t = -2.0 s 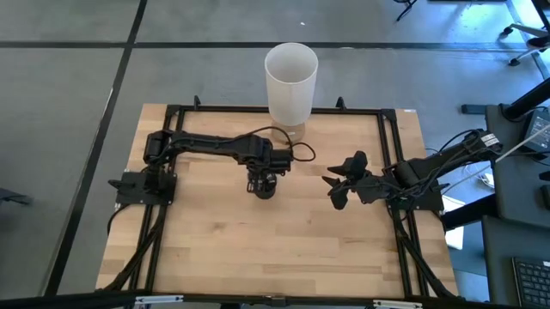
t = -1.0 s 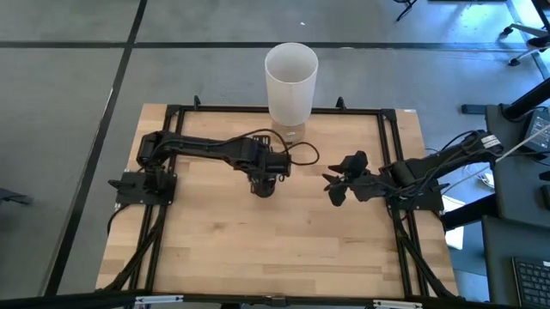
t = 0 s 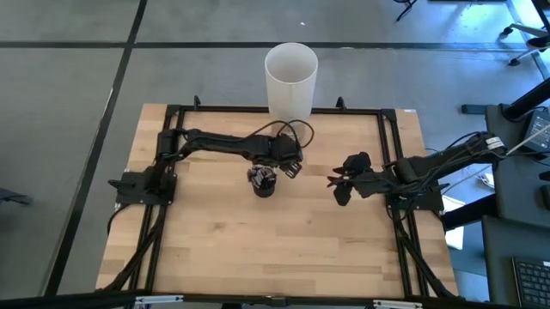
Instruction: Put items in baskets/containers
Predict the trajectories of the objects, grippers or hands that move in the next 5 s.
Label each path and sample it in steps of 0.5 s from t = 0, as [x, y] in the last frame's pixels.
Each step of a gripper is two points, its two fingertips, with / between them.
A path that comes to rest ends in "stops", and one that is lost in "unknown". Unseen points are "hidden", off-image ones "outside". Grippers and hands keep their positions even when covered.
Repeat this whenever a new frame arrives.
robot's left gripper: [281, 156]/[287, 160] [274, 158]/[281, 162] [275, 163]/[279, 166] [278, 167]/[278, 167] [295, 169]/[295, 170] [274, 162]/[274, 163] [273, 169]/[273, 169] [271, 178]/[271, 179] [270, 164]/[270, 164] [273, 160]/[272, 160] [259, 166]/[258, 166]

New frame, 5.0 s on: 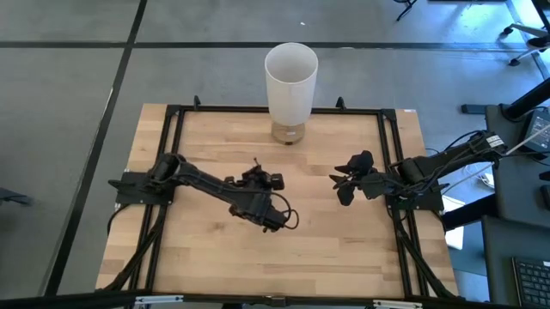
robot's left gripper: [259, 166]/[258, 166] [254, 174]/[252, 174] [254, 176]/[246, 178] [258, 173]/[256, 181] [254, 168]/[255, 172] [238, 152]/[238, 153] [231, 150]/[231, 150] [220, 148]/[220, 148] [220, 152]/[220, 152] [219, 153]/[219, 153] [221, 160]/[221, 160]
robot's right gripper: [330, 176]/[335, 169] [330, 176]/[335, 169] [330, 176]/[335, 169] [321, 178]/[325, 170] [303, 198]/[303, 194] [325, 187]/[325, 187] [351, 176]/[351, 175] [351, 177]/[351, 177] [347, 179]/[347, 179] stops

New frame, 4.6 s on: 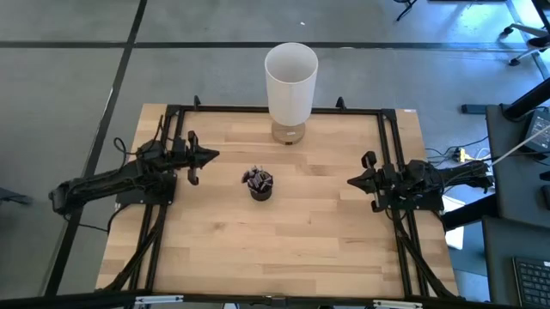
robot's left gripper: [220, 153]/[220, 153] [220, 162]/[220, 162] stops

